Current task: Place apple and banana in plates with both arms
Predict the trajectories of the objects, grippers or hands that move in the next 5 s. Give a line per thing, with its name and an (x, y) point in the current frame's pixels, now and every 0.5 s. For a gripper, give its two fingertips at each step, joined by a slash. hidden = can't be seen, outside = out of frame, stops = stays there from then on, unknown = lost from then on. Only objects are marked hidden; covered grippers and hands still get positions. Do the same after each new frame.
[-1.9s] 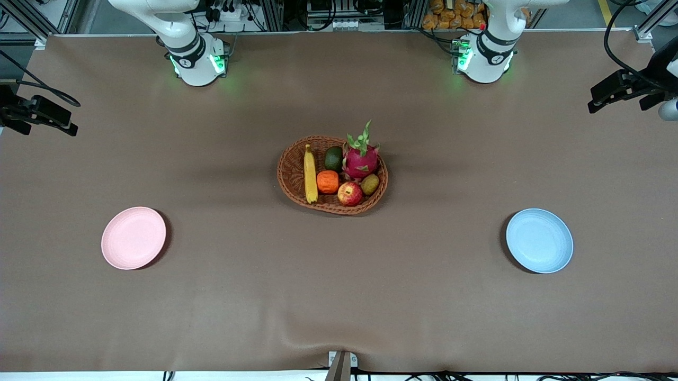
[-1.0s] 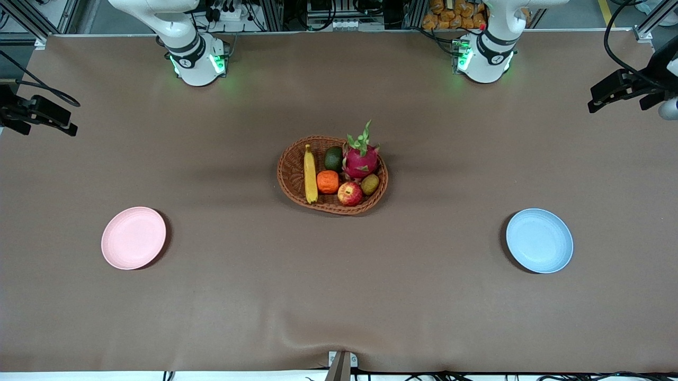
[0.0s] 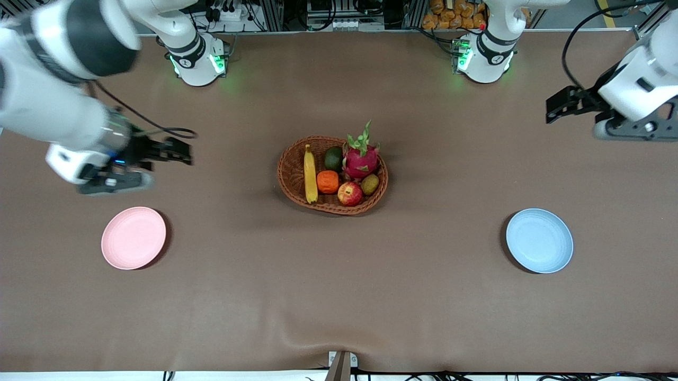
yellow banana: (310, 175) (310, 175) hidden hidden hidden hidden hidden hidden hidden (254, 170) (200, 181)
robot's left gripper: (549, 120)/(594, 122) (486, 150)/(526, 157) (474, 167)/(513, 174) (467, 183)/(504, 187) (447, 176)/(485, 182) (449, 177)/(487, 183) (452, 177)/(489, 183) (454, 177)/(493, 183) (449, 169)/(488, 173) (384, 180)/(419, 181) (342, 172)/(372, 175)
robot's right gripper: (153, 167)/(190, 161) (243, 182)/(277, 178) (280, 200)/(310, 198) (293, 203)/(323, 204) (302, 200)/(323, 202) (299, 200)/(319, 202) (304, 195)/(315, 196) (305, 195)/(316, 196) (294, 182)/(306, 185) (244, 194)/(258, 196) (179, 211)/(193, 215)

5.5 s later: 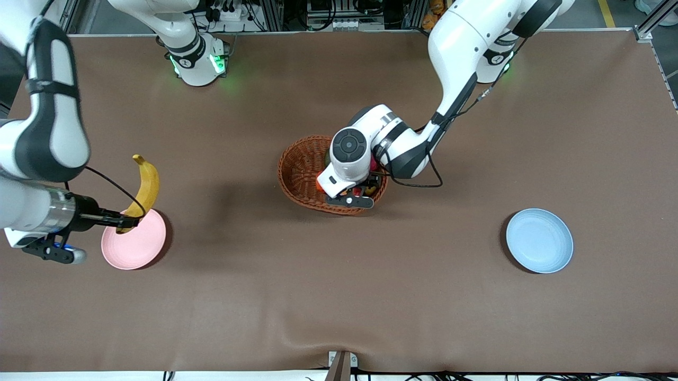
yellow banana: (144, 192) (138, 213) (138, 224) (140, 234) (142, 242) stops
red-yellow apple: (350, 194) hidden hidden hidden (367, 213) (462, 223) (558, 227) (565, 232) (559, 239) (547, 242) (543, 244)
robot's left gripper: (340, 182)/(368, 184) (338, 188)/(366, 190) (337, 193)/(364, 196) (336, 195)/(359, 196) (353, 210)/(379, 209) (450, 222)/(480, 218) (546, 230)/(574, 228) (555, 237)/(581, 236) (548, 240)/(573, 240) (537, 244)/(560, 245) (532, 245)/(558, 247)
robot's right gripper: (124, 219)/(136, 222) (122, 238)/(132, 240) (118, 250)/(125, 249) (121, 254)/(127, 253) (114, 256)/(127, 253) (112, 259)/(133, 252) (109, 259)/(138, 248) (101, 231)/(133, 221) (74, 169)/(111, 162) (57, 139)/(101, 133) (53, 138)/(96, 133)

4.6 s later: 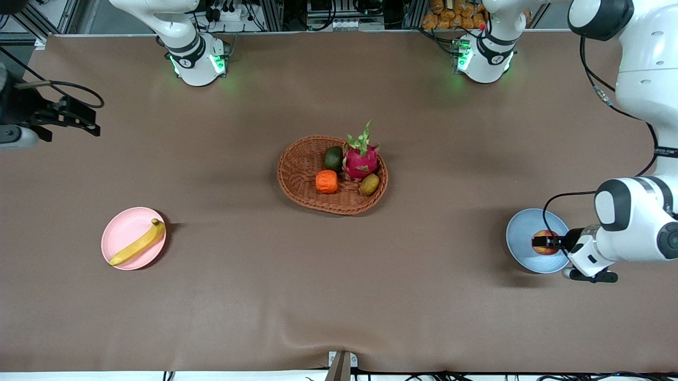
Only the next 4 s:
robot's left gripper: (536, 243)/(558, 245) (533, 246)/(560, 248) (582, 228)/(621, 232) (604, 168)/(652, 169) (609, 138)/(661, 139) (590, 119)/(638, 121) (587, 111)/(634, 112) (588, 104)/(635, 104) (584, 94)/(632, 95)
robot's right gripper: (54, 138)/(98, 132) (53, 138)/(97, 133) (54, 141)/(97, 136) (48, 147)/(92, 143) (37, 149)/(80, 147) (26, 139)/(69, 141) stops

